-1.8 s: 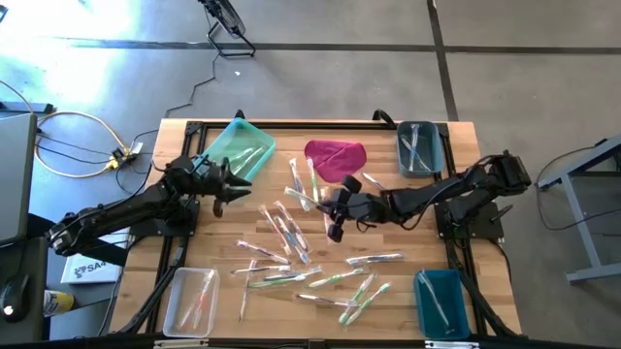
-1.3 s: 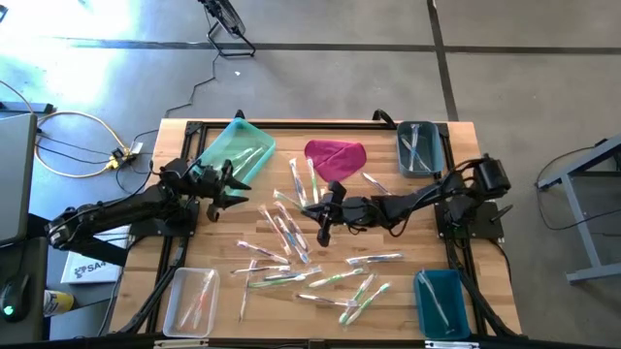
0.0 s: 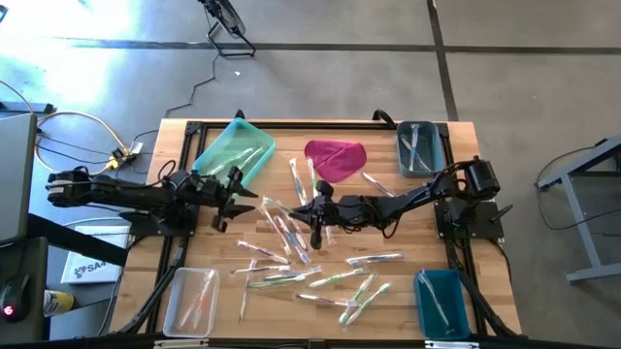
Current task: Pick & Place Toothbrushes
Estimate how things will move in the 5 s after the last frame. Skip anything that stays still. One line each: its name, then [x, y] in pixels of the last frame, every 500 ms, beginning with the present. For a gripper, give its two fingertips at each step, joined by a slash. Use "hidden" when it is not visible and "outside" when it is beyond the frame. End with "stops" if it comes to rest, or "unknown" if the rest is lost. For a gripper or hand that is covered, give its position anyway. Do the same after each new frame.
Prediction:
wrapped green toothbrush: [282, 207] [281, 208] [280, 209] [279, 209] [279, 209] [279, 209] [277, 200] [272, 184] [253, 156] [241, 149] [238, 152]
robot's left gripper: [258, 197]/[255, 208] [281, 199]/[278, 210] [287, 207]/[283, 218] [286, 210]/[285, 214] [286, 211]/[286, 212] [286, 212]/[286, 213] [286, 212]/[285, 212] [281, 191]/[281, 191] [263, 148]/[264, 149] [243, 137]/[244, 137] [231, 143]/[231, 143]
robot's right gripper: [291, 214]/[291, 213] [291, 215]/[291, 214] [292, 215]/[292, 214] [292, 214]/[292, 213] [292, 217]/[292, 214] [291, 220]/[292, 210] [312, 218]/[314, 205] [330, 218]/[333, 209] [328, 209]/[332, 201] stops

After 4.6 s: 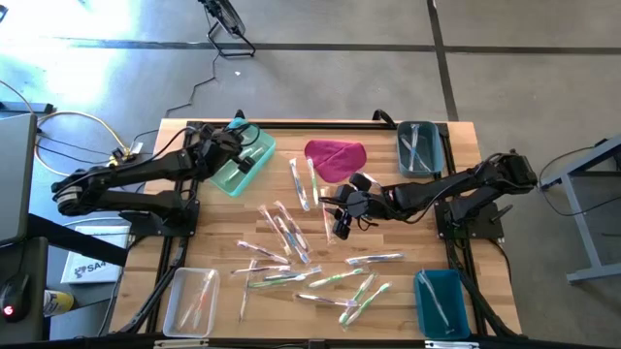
wrapped green toothbrush: [240, 148] [238, 153] [237, 156] [236, 157] [234, 157] stops
robot's left gripper: [240, 136]/[241, 137] [229, 144]/[230, 145] [231, 146]/[233, 148] [234, 149]/[237, 151] [235, 149]/[238, 151] [238, 152]/[241, 155] [238, 152]/[242, 155] [243, 148]/[246, 151] [248, 153]/[250, 157] [250, 173]/[250, 173] [251, 188]/[251, 188]

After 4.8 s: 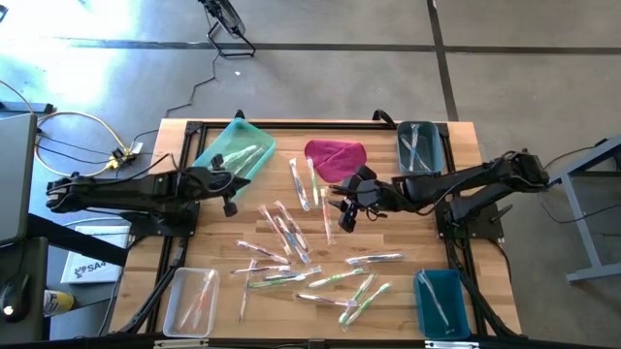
robot's left gripper: [251, 181]/[251, 181] [251, 201]/[251, 202] stops
robot's right gripper: [330, 201]/[333, 193] [329, 202]/[333, 194] [324, 194]/[328, 186] [321, 194]/[325, 186] [318, 204]/[324, 197] [322, 213]/[328, 207] [323, 213]/[329, 208] [324, 218]/[330, 213] [326, 218]/[330, 215] [329, 217]/[329, 217] [335, 211]/[335, 211]

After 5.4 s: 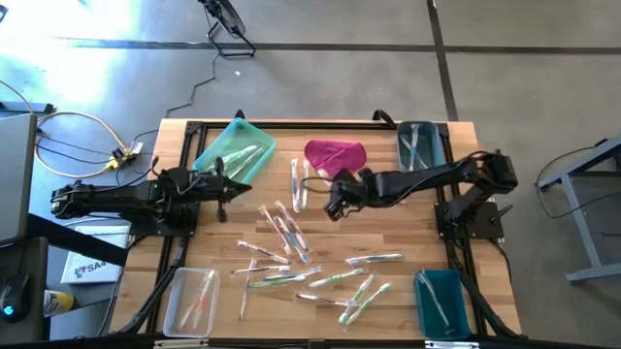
wrapped orange toothbrush: [333, 192] [331, 169] [323, 161] [313, 157] [301, 157] [289, 160] [280, 166] [278, 170] stops
robot's left gripper: [252, 187]/[252, 187] [251, 178]/[251, 178] [255, 181]/[255, 181] [266, 177]/[266, 177] [263, 162]/[263, 162] [257, 160]/[257, 160] [256, 165]/[256, 165] [255, 170]/[255, 170] [256, 165]/[256, 166] [258, 165]/[256, 175] [263, 169]/[261, 180]
robot's right gripper: [337, 192]/[338, 192] [337, 172]/[337, 172] [322, 163]/[322, 163] [313, 161]/[313, 160] [309, 162]/[309, 162] [294, 165]/[294, 165] [283, 174]/[283, 174] stops

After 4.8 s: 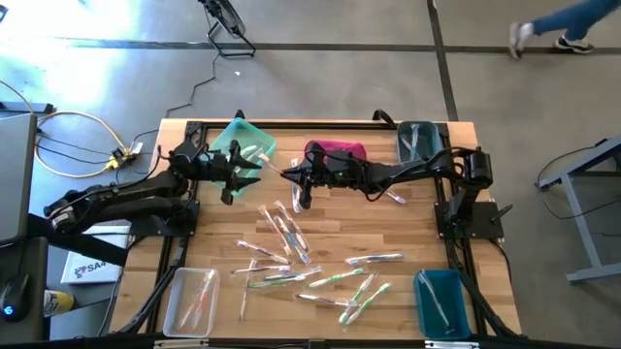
robot's left gripper: [262, 168]/[261, 179] [263, 167]/[262, 178] [263, 167]/[262, 177] [264, 166]/[263, 176] [271, 167]/[270, 178] [279, 172]/[277, 182] [279, 175]/[278, 179] stops
robot's right gripper: [282, 174]/[283, 174] [282, 178]/[282, 178] [282, 179]/[282, 179] [282, 179]/[282, 178] [282, 179]/[282, 179] [283, 178]/[283, 178] [282, 179]/[283, 178] [283, 178]/[283, 178] [282, 180]/[283, 178] [285, 189]/[287, 177] [309, 194]/[312, 178]

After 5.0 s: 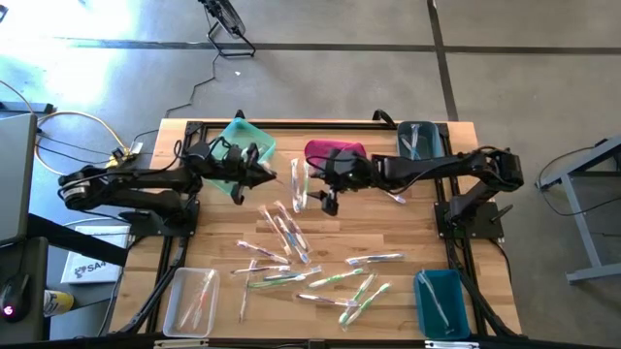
wrapped orange toothbrush: [277, 178] [262, 201] [247, 224] [220, 255] [193, 287] [186, 304] [187, 306] [190, 306] stops
robot's left gripper: [277, 175]/[276, 176] [265, 181]/[265, 181] [255, 208]/[256, 209] [233, 239]/[234, 239] [212, 263]/[212, 264] [202, 285]/[202, 285] [200, 286]/[204, 289] [198, 285]/[203, 289] [219, 257]/[222, 261] [240, 223]/[242, 228] [259, 198]/[260, 204]
robot's right gripper: [309, 194]/[312, 178] [312, 194]/[315, 182] [309, 191]/[311, 182] [302, 187]/[305, 179] [296, 188]/[298, 181] stops

